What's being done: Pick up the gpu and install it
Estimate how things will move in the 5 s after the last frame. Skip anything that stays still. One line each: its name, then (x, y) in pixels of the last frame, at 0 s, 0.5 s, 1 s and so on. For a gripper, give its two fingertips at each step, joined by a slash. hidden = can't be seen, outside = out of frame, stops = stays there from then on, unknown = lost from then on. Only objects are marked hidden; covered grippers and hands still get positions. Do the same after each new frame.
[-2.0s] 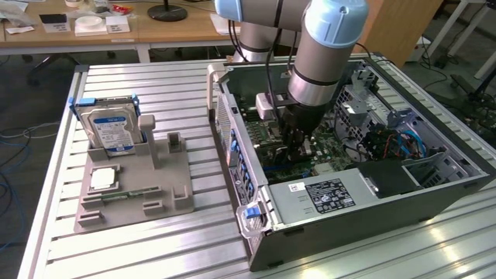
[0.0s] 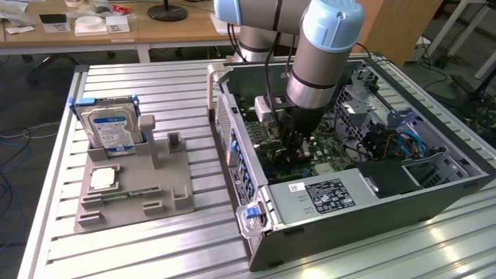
gripper: (283, 158)/(286, 164) (282, 160)/(285, 166) (282, 160)/(284, 167) (282, 160)/(284, 167) (282, 158)/(286, 167) (284, 153)/(287, 162) (285, 149)/(289, 158) (287, 144)/(291, 153) (288, 142)/(292, 151) (289, 144)/(291, 149) (290, 147)/(290, 147)

